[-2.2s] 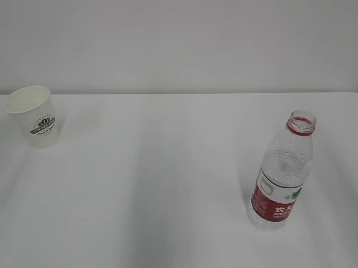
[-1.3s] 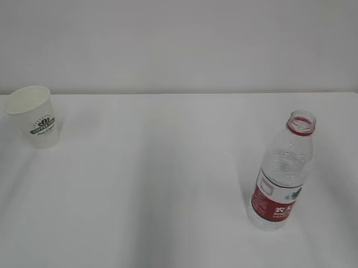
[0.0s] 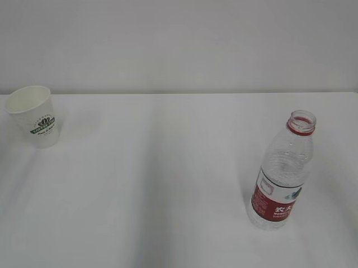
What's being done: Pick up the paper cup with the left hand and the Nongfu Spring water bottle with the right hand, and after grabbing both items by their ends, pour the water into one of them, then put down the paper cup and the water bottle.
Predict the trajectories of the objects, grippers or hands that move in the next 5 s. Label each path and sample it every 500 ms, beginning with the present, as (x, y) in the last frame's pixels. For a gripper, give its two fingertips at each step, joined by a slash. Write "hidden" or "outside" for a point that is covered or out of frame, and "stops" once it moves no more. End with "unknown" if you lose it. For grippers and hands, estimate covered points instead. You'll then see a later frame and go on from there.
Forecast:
robot's right gripper: outside outside outside outside outside outside (352, 23)/outside (352, 23)/outside (351, 27)/outside (345, 50)/outside (345, 46)/outside

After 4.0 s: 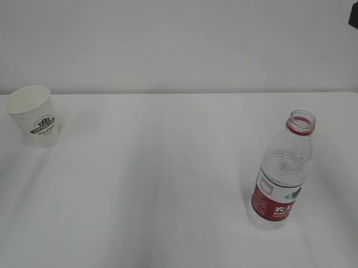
robot's right gripper: (351, 27)/outside (345, 50)/outside (345, 46)/outside (345, 46)/outside (340, 78)/outside (338, 90)/outside (355, 118)/outside outside outside (349, 61)/outside (323, 73)/outside

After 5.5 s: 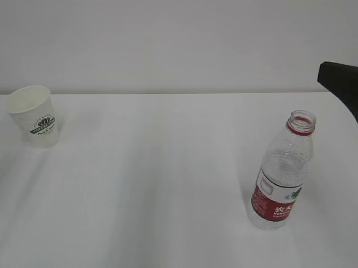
clear water bottle with red label: (281, 174) (281, 174) (281, 174) (281, 174) (281, 174) (281, 174) (281, 174) (281, 174) (274, 174) (266, 175) (266, 175)
robot's left gripper: outside outside outside outside outside outside/(10, 70) outside/(10, 66) outside/(9, 61) outside/(9, 61) outside/(8, 55) outside/(7, 50)
robot's right gripper: (323, 78)/outside (315, 87)/(351, 65) (303, 111)/(336, 89) (300, 135)/(331, 113) (296, 153)/(326, 131) (288, 168)/(315, 148) (287, 170)/(314, 149) (287, 170)/(314, 149) (273, 170)/(296, 142) (275, 174)/(300, 148) (278, 178)/(305, 154)

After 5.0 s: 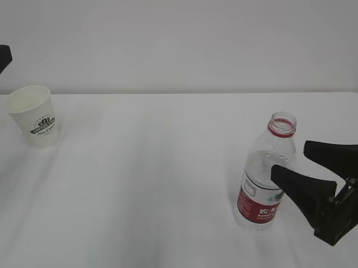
clear water bottle with red label: (266, 175) (254, 174) (253, 174) (253, 174) (253, 174) (253, 174) (253, 174) (253, 174) (254, 173) (254, 172) (255, 169)
robot's left gripper: outside/(7, 50) outside/(7, 49) outside/(7, 49) outside/(7, 49) outside/(8, 52) outside/(21, 76) (4, 87)/(30, 92) (7, 98)/(41, 103) (4, 103)/(38, 105) stops
robot's right gripper: (276, 179)/(302, 155) (256, 191)/(278, 168) (255, 201)/(277, 180) (254, 202)/(276, 180) (253, 204)/(275, 181) (253, 204)/(275, 182) (252, 208)/(273, 185) (243, 219)/(265, 194) (237, 208)/(259, 184) (231, 200)/(251, 176) (230, 193)/(248, 172)

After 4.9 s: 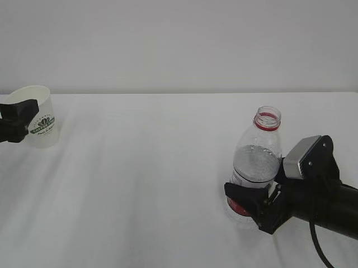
clear water bottle with red label: (255, 169) (257, 166) (265, 155) (287, 134) (308, 128) (313, 126) (318, 123) stops
robot's left gripper: (4, 103)/(37, 105) (4, 102)/(36, 104) (3, 107)/(31, 107) (3, 108)/(31, 108) (4, 108)/(30, 108) (5, 113)/(35, 113) (2, 112)/(35, 109) (14, 135)/(46, 133) (25, 139)/(55, 137) (20, 140)/(50, 135) (29, 134)/(58, 129)
robot's right gripper: (229, 194)/(249, 171) (232, 190)/(248, 173) (239, 179)/(257, 164) (259, 156)/(281, 145) (282, 147)/(308, 138) (290, 141)/(316, 131) (290, 143)/(316, 133) stops

